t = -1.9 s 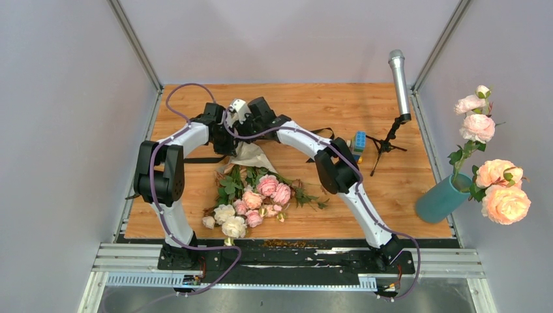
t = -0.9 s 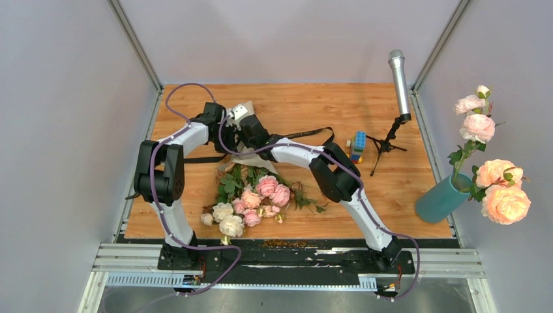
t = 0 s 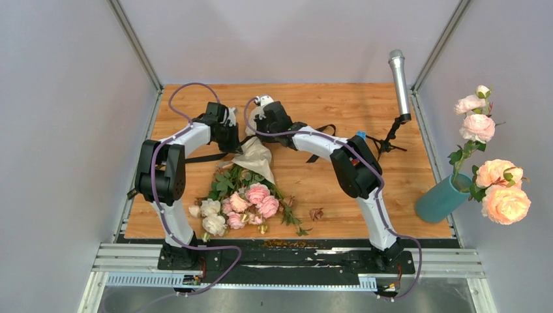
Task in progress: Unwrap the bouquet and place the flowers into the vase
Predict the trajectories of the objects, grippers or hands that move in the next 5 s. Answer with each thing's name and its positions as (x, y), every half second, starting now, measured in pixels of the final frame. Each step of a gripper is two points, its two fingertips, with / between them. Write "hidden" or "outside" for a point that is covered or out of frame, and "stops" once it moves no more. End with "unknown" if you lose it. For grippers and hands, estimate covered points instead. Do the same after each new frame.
small dried brown flower: (316, 214) (302, 231) (305, 228) stops
robot's right gripper: (259, 133)/(259, 133) (264, 136)/(264, 135) (270, 121)/(272, 119) (259, 130)/(262, 127) (260, 138)/(263, 135) (261, 142)/(264, 140) (261, 140)/(261, 140) (268, 145)/(268, 145) (270, 147)/(271, 147) (257, 136)/(259, 135) (259, 141)/(260, 140)

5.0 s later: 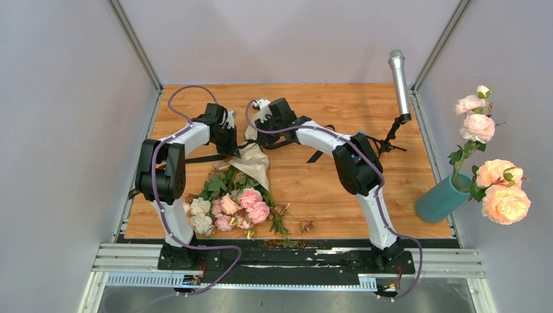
small dried brown flower: (306, 227) (306, 227) (306, 227) (305, 227) (303, 230) (299, 235) stops
robot's right gripper: (259, 141)/(260, 140) (261, 140)/(263, 138) (259, 142)/(262, 140) (262, 144)/(262, 144) (271, 147)/(271, 146) (272, 145)/(273, 145) (272, 139)/(272, 139) (269, 118)/(269, 118) (268, 143)/(273, 140) (258, 146)/(262, 144) (258, 145)/(262, 143)

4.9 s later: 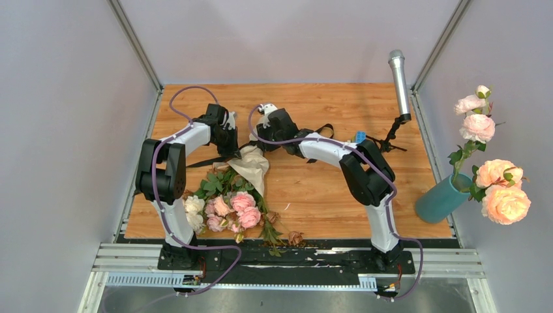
robot's left gripper: (240, 157)/(240, 157) (240, 157)/(240, 157) (240, 157)/(240, 157) (240, 157)/(240, 157) (240, 157)/(240, 157) (240, 157)/(240, 157) (240, 157)/(240, 157) (240, 157)/(240, 157) (239, 157)/(239, 157) (231, 152)/(237, 152) (250, 146)/(262, 145)
robot's right gripper: (258, 145)/(262, 143) (260, 143)/(260, 143) (268, 150)/(268, 150) (277, 160)/(277, 160) (275, 159)/(280, 157) (265, 138)/(273, 134) (269, 145)/(270, 144) (276, 150)/(276, 149) (287, 158)/(287, 158) stops

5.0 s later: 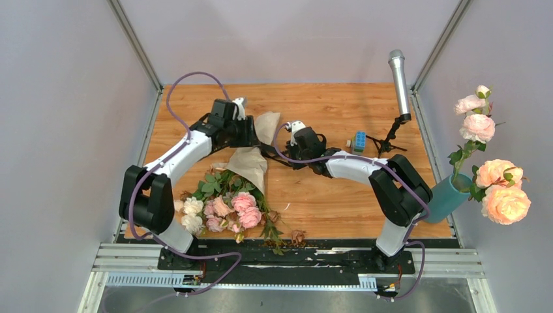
robot's left gripper: (248, 144)/(260, 143) (262, 148)/(272, 144) (258, 149)/(267, 144) (259, 151)/(266, 148) (262, 148)/(262, 148) (250, 145)/(250, 145) (225, 147)/(225, 147) (213, 146)/(228, 143) (241, 145)/(256, 151) (243, 145)/(257, 151) (243, 146)/(253, 151)
robot's right gripper: (289, 161)/(289, 161) (287, 163)/(288, 163) (287, 163)/(287, 163) (286, 163)/(287, 163) (287, 163)/(288, 163) (297, 162)/(297, 162) (299, 163)/(299, 163) (296, 164)/(303, 162) (294, 159)/(305, 156) stops

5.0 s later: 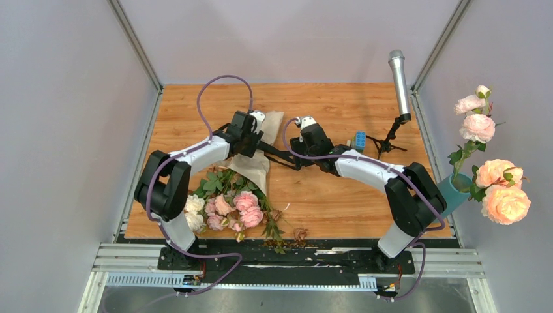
robot's left gripper: (243, 146)/(253, 151) (244, 145)/(251, 148) (246, 144)/(248, 145) (245, 139)/(245, 139) (235, 139)/(235, 139) (233, 141)/(233, 141) (216, 146)/(216, 146) (202, 155)/(202, 155) (188, 160)/(205, 150) (220, 135)/(240, 133) (239, 143)/(253, 144)
robot's right gripper: (294, 159)/(305, 156) (294, 159)/(304, 156) (294, 160)/(303, 157) (284, 150)/(293, 147) (269, 144)/(279, 139) (271, 148)/(274, 146) (281, 144)/(282, 144) (298, 156)/(298, 156) (294, 153)/(308, 149) (284, 146)/(296, 141) (281, 148)/(294, 143)

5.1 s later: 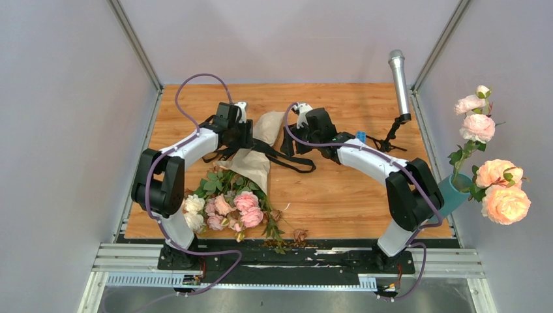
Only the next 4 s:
black ribbon: (257, 150) (257, 150) (256, 150) (256, 150) (256, 151) (257, 151) (261, 153) (266, 156) (270, 159)
robot's left gripper: (242, 144)/(254, 145) (243, 143)/(247, 144) (235, 136)/(235, 136) (209, 144)/(209, 144) (197, 145)/(197, 145) (194, 144)/(194, 144) (188, 143)/(188, 143) (186, 145)/(186, 145) (179, 151)/(193, 143)
robot's right gripper: (281, 149)/(294, 144) (282, 149)/(294, 145) (274, 145)/(285, 140) (252, 143)/(259, 137) (254, 141)/(258, 137) (258, 135)/(258, 135) (281, 121)/(281, 121) (343, 138)/(344, 138) (351, 149)/(358, 148)

